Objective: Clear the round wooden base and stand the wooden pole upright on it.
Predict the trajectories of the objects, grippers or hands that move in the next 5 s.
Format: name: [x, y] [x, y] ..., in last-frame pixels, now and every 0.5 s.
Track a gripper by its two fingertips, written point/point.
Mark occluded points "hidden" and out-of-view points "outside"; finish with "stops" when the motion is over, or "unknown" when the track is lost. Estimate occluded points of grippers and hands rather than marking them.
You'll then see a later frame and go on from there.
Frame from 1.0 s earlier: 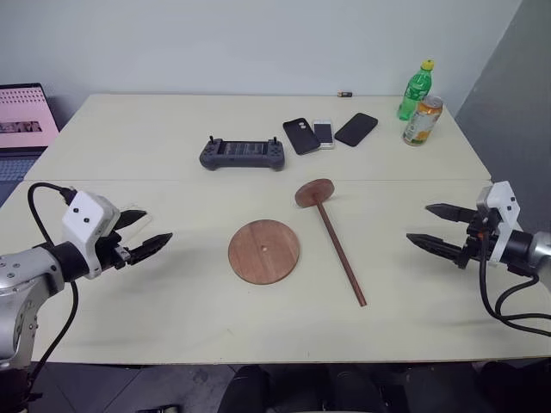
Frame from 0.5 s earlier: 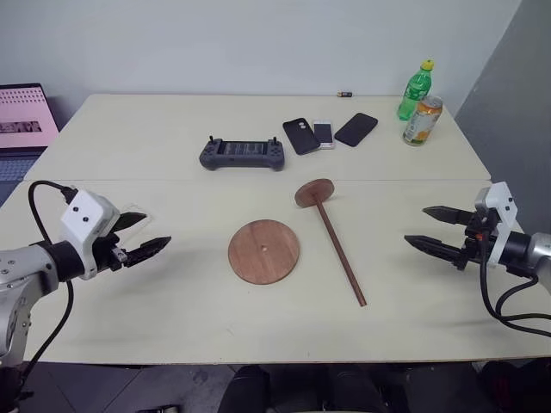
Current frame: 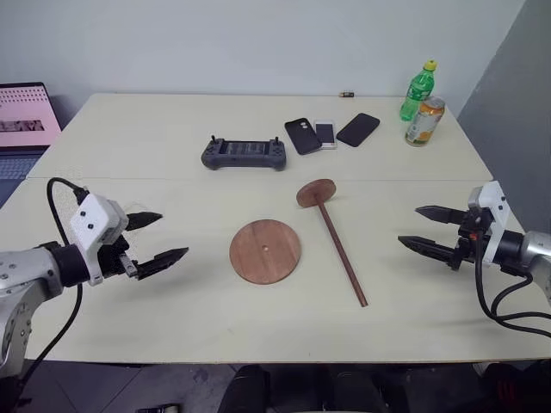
wooden pole with round cap: [330, 228] [330, 228] [330, 228] [330, 228] [330, 228] [330, 226] [301, 150] [254, 132] [237, 170] [235, 177] [232, 181]
left gripper: [163, 216]/[189, 248] [204, 223]/[221, 262] [233, 230]/[248, 271] [250, 220]/[268, 262] [245, 221]/[263, 265] [244, 226]/[260, 271] [210, 226]/[227, 268] [181, 241]/[201, 281] [188, 244]/[206, 284] [193, 244]/[209, 286] [194, 244]/[210, 286]
right gripper: [414, 210]/[397, 237] [389, 202]/[372, 229] [346, 206]/[325, 220] [331, 213]/[313, 223] [331, 215]/[313, 228] [324, 219]/[317, 228] [288, 158]/[284, 162] [236, 154]/[232, 163] [224, 188]/[219, 192] [224, 193]/[219, 198] [222, 196]/[217, 201]

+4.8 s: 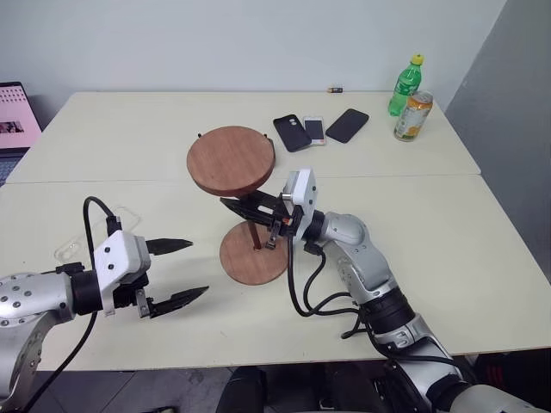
wooden pole with round cap: [235, 179] [227, 184] [226, 185] [227, 186] [225, 188] [224, 186] [236, 184] [246, 182] [247, 182] [241, 180] [237, 179]
left gripper: [194, 244]/[209, 286] [195, 244]/[210, 286] [195, 242]/[210, 285] [194, 241]/[210, 284] [194, 241]/[210, 284] [194, 240]/[210, 283] [194, 241]/[211, 282] [202, 242]/[218, 281] [208, 242]/[223, 279] stops
right gripper: [225, 194]/[220, 199] [219, 199]/[213, 205] [219, 201]/[214, 206] [220, 203]/[215, 208] [220, 203]/[214, 209] [222, 200]/[214, 207] [230, 196]/[224, 203] [237, 193]/[232, 200] [238, 193]/[232, 200] [246, 199]/[233, 218] [251, 200]/[232, 233]

